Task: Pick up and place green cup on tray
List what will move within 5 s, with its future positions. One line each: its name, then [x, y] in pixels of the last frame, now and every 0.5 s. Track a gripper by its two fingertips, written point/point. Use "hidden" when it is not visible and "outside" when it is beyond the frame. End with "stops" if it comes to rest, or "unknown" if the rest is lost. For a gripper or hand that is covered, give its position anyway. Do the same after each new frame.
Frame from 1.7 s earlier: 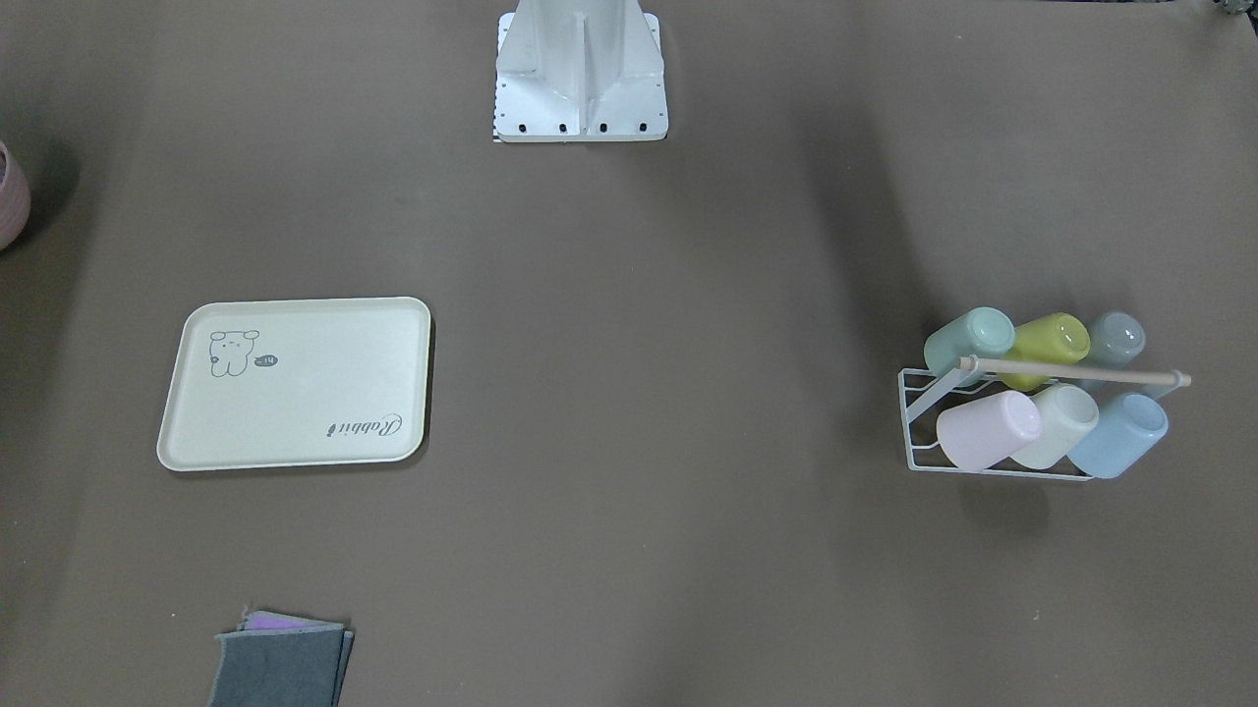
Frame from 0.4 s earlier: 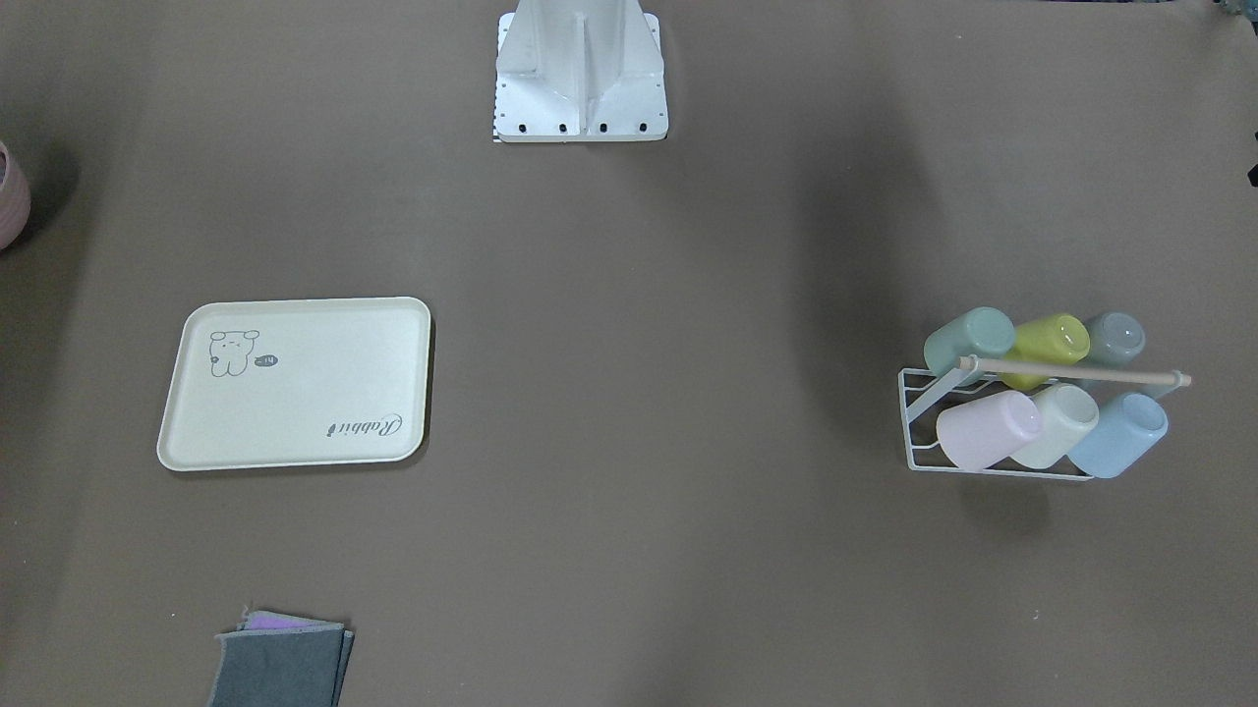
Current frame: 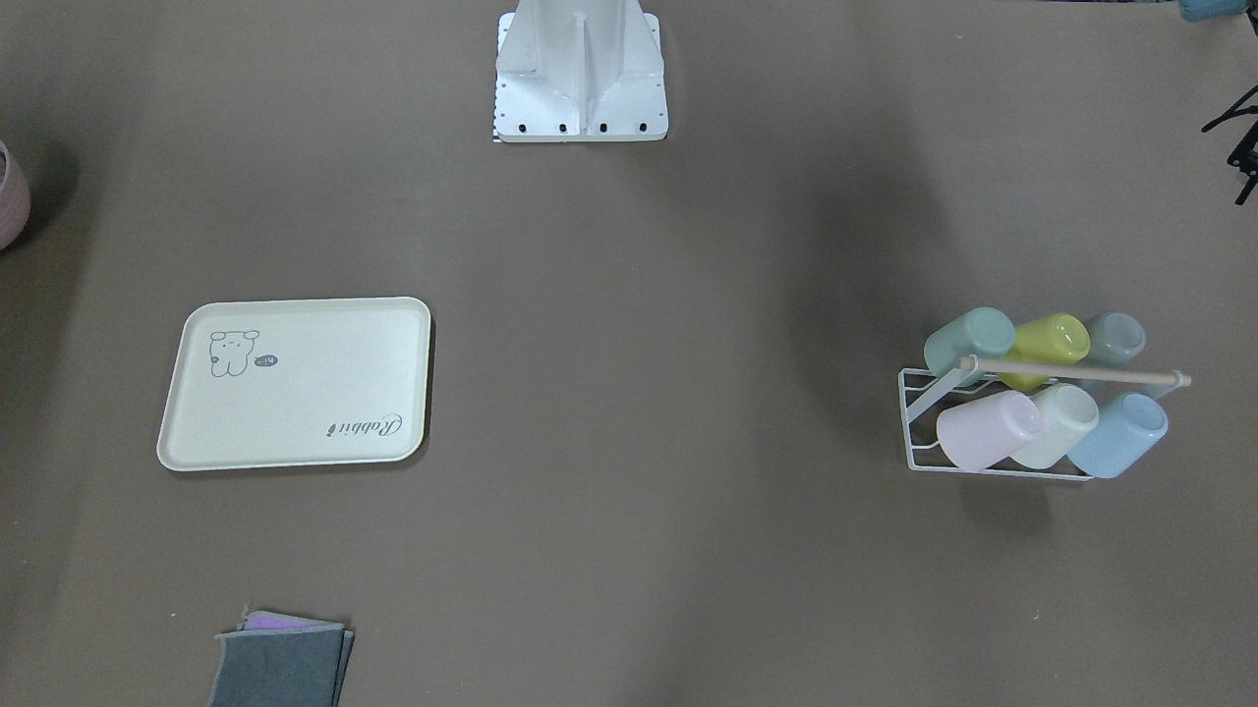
white rectangular tray: [297, 383] [297, 383] [297, 383] [297, 383] [297, 383] [297, 383] [297, 383] [297, 383] [296, 385] [285, 396] [320, 408]
robot's left gripper: outside/[1245, 205] outside [1196, 321]/[1170, 263] [1081, 303]/[1099, 247] [993, 317]/[1031, 263] [950, 306]/[989, 254] [938, 299]/[979, 249] [926, 318]/[968, 271] [931, 335]/[971, 290] [933, 339]/[973, 295] [949, 335]/[986, 290]
robot's right gripper: outside outside outside [38, 304]/outside [129, 368]/[55, 375] [175, 396]/[104, 400] [195, 393]/[136, 395] [190, 392]/[148, 394] [178, 393]/[162, 393] [155, 400]/[152, 400] [131, 414]/[128, 415]

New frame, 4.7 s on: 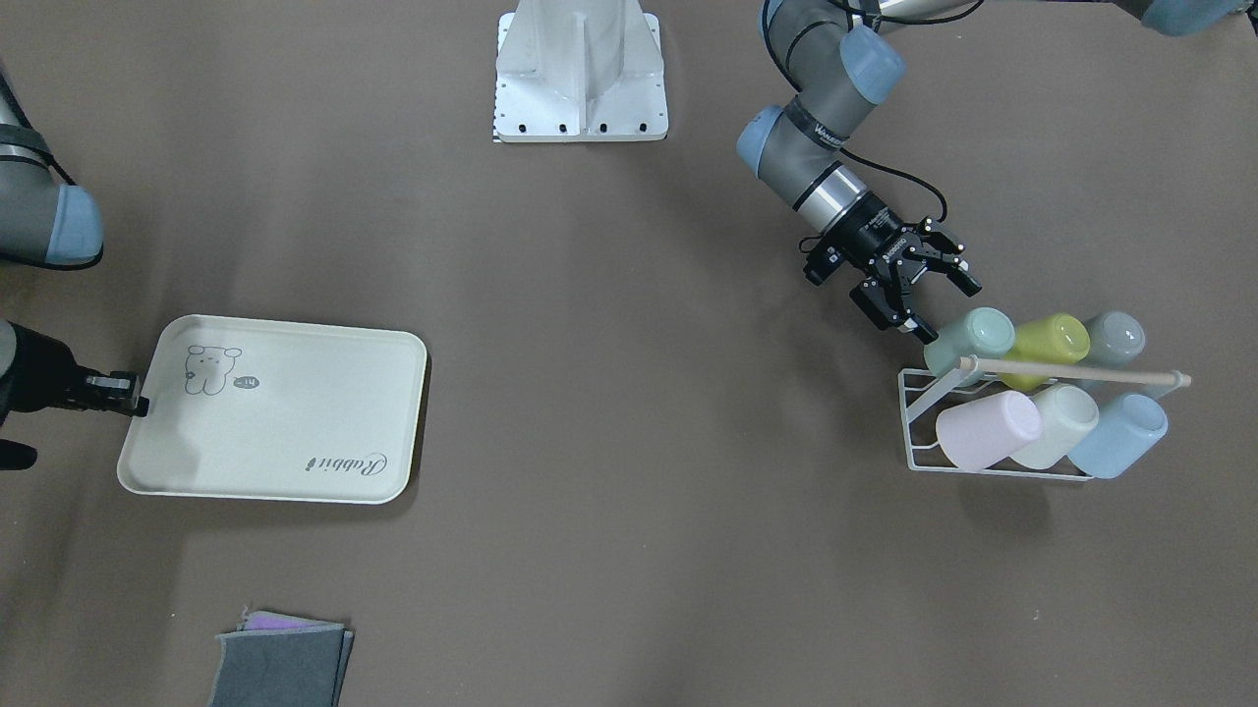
green cup: [969, 344] [969, 344] [969, 344] [969, 344] [969, 344] [970, 342] [972, 340] [974, 336] [980, 315] [987, 295] [999, 259]
white rectangular tray: [273, 409] [363, 407] [453, 405] [518, 397] [573, 385] [580, 378] [586, 371] stops
robot's left gripper: [938, 339]/[977, 295] [957, 329]/[994, 285] [949, 331]/[988, 288] [956, 331]/[997, 290] [954, 338]/[996, 297] [955, 343]/[997, 304] [968, 347]/[1009, 308] [977, 350]/[1015, 312] [982, 348]/[1013, 317] [996, 312]/[1022, 280] [1017, 267]/[1036, 233]
robot's right gripper: [131, 409]/[128, 409] [157, 422]/[154, 423] [291, 429]/[288, 430] [391, 417]/[388, 417] [439, 404]/[436, 405] [460, 393]/[457, 393] [469, 386]/[466, 386] [469, 386]/[466, 386] [466, 386]/[463, 387] [479, 385]/[444, 391] [467, 404]/[399, 415]

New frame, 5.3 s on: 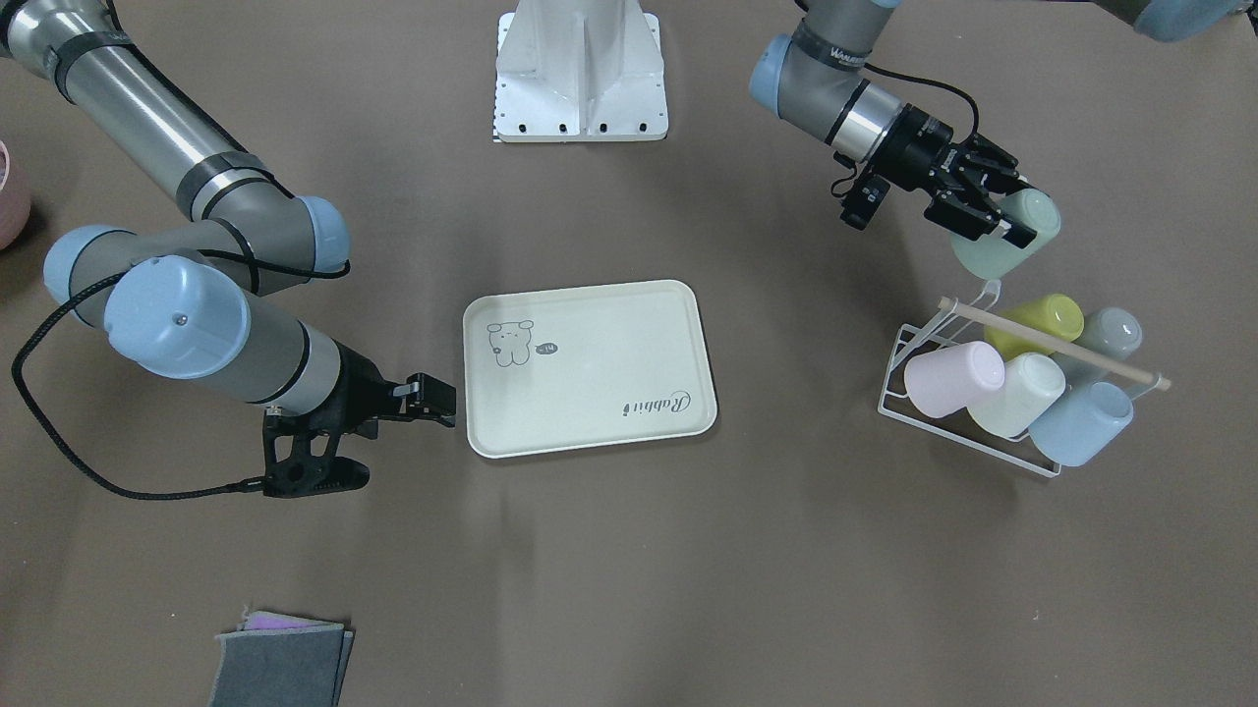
green cup: [1006, 234] [941, 212] [875, 191] [736, 248] [665, 282] [642, 305] [635, 325] [619, 340] [598, 351] stops
robot's left gripper: [1033, 241]/[1045, 208] [1020, 181]/[1008, 155] [909, 191]/[868, 178] [766, 254]/[718, 239] [694, 308]/[645, 289] [662, 317]/[612, 305] [653, 342]/[604, 334] [642, 354]/[594, 346] [617, 366]/[568, 358] [614, 378]/[564, 374] [627, 383]/[578, 382]
robot's right gripper: [449, 421]/[377, 431] [356, 464]/[277, 470] [224, 408]/[137, 416] [144, 328]/[56, 336] [13, 288]/outside outside outside stops

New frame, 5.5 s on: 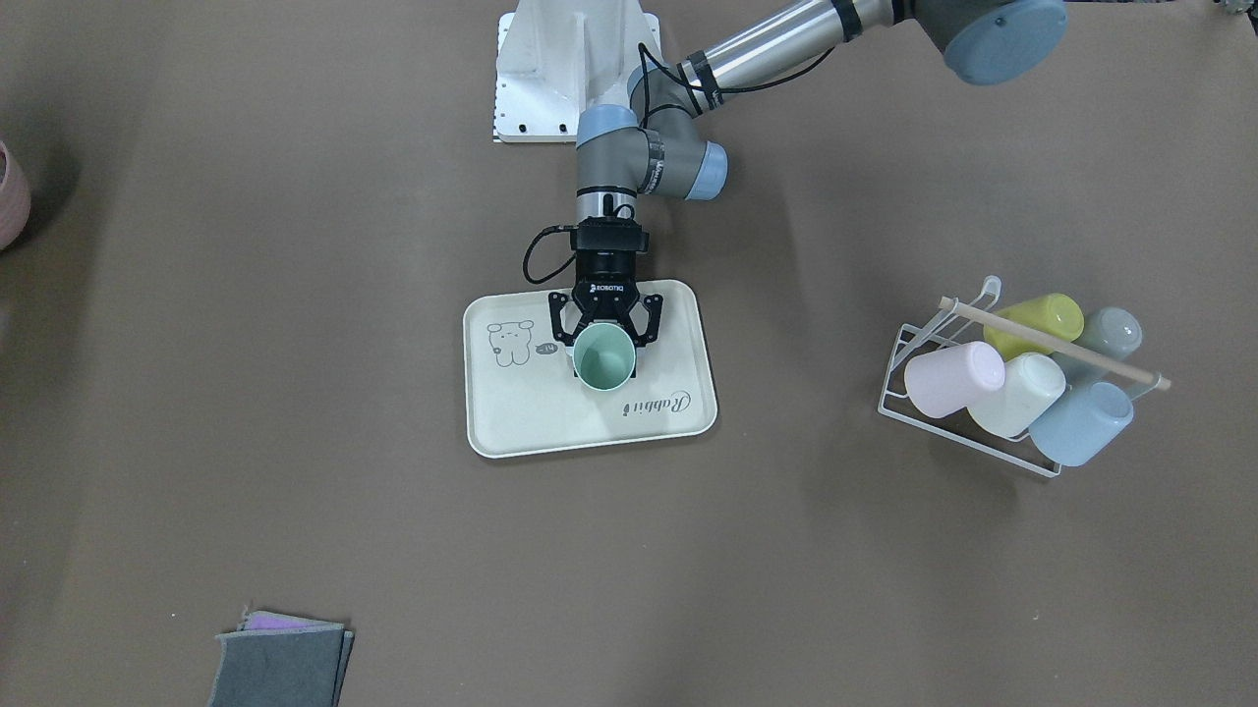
robot's left gripper: [626, 377]/[577, 376] [618, 371]/[570, 370] [623, 365]/[559, 362] [619, 359]/[549, 354] [641, 371]/[564, 359] [666, 345]/[585, 316] [818, 386]/[730, 355] [1138, 377]/[1040, 351] outside/[1246, 261] outside outside

